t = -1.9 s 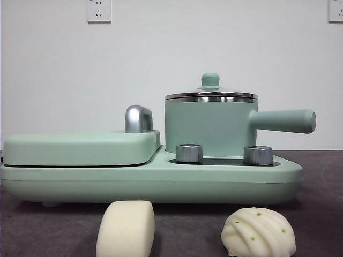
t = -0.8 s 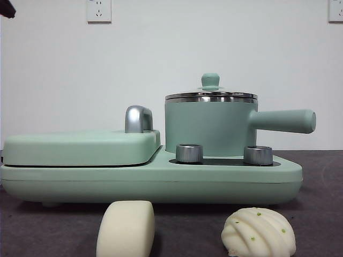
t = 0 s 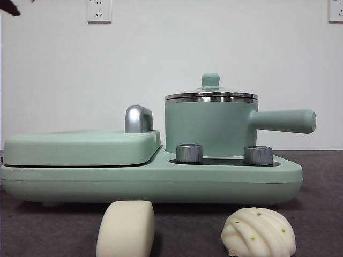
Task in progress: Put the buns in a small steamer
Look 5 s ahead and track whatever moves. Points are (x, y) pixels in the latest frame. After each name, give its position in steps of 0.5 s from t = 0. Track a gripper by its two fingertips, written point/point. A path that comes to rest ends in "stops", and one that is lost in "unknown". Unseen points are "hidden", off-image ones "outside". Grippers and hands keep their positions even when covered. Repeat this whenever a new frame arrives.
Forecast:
glass lid with green knob: (211, 92) (211, 92) (211, 92) (211, 92) (211, 92) (211, 92) (211, 92) (211, 92) (213, 87) (181, 77) (137, 77)
left gripper: (19, 14)/(33, 1) (13, 24)/(43, 0) (75, 36)/(106, 1) (140, 57)/(174, 29) (186, 75)/(222, 60) (197, 89)/(229, 86) (202, 87)/(221, 83) (205, 85)/(220, 84) (206, 79)/(221, 77) (175, 69)/(189, 67) (133, 68)/(145, 67)
right gripper: outside outside outside outside outside outside outside outside outside (303, 0)/(337, 5) (196, 46)/(254, 76)

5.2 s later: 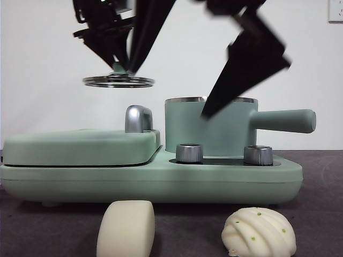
glass lid with green knob: (118, 79) hidden hidden (98, 80) (97, 81) (97, 81) (97, 81) (97, 81) (104, 80) (110, 80) (110, 80)
plain rectangular bun: (126, 231) (126, 231) (122, 230) (154, 95) (201, 73) hidden hidden hidden hidden hidden hidden
left gripper: (115, 71)/(127, 70) (99, 72)/(111, 71) (96, 72)/(109, 71) (94, 72)/(107, 71) (93, 72)/(106, 71) (93, 72)/(106, 71) (93, 72)/(106, 71) (93, 72)/(107, 71) (99, 72)/(113, 71) (106, 71)/(119, 70) (106, 71)/(119, 70)
right gripper: (131, 73)/(205, 118) (76, 203)/(165, 213) (110, 219)/(147, 219) (149, 81)/(170, 90) (196, 80)/(210, 85) (187, 112)/(210, 119) (186, 71)/(222, 85) (191, 15)/(232, 33) (232, 56)/(277, 68) (238, 190)/(297, 188) (241, 239)/(292, 226)

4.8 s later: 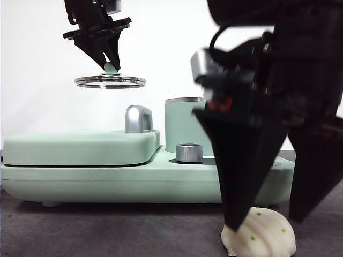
glass lid with green knob: (110, 80) (110, 80) (110, 80) (110, 80) (110, 80) (115, 79) (140, 77) (190, 70) (207, 70) (211, 81) (213, 88)
twisted bun with green specks: (258, 234) (253, 203) (223, 73) (223, 95) hidden hidden hidden hidden hidden hidden hidden
left gripper: (106, 71)/(119, 70) (106, 71)/(119, 70) (106, 71)/(119, 70) (106, 71)/(119, 70) (106, 71)/(119, 70) (110, 71)/(123, 70) (134, 68)/(148, 67) (182, 61)/(197, 59) (199, 58)/(216, 56) (202, 71)/(219, 70) (205, 80)/(221, 78)
right gripper: (233, 230)/(296, 222) (245, 215)/(279, 201) (214, 74)/(242, 72) (216, 100)/(236, 98) (214, 107)/(240, 107) (206, 76)/(240, 79) outside outside outside outside outside

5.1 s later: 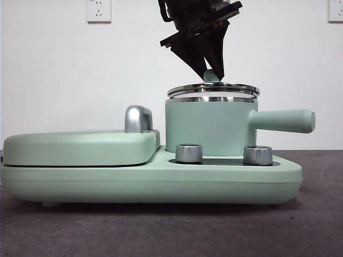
left gripper: (205, 81)/(222, 79) (205, 84)/(221, 82) (201, 85)/(225, 81) (193, 85)/(233, 76) outside outside outside outside outside outside outside

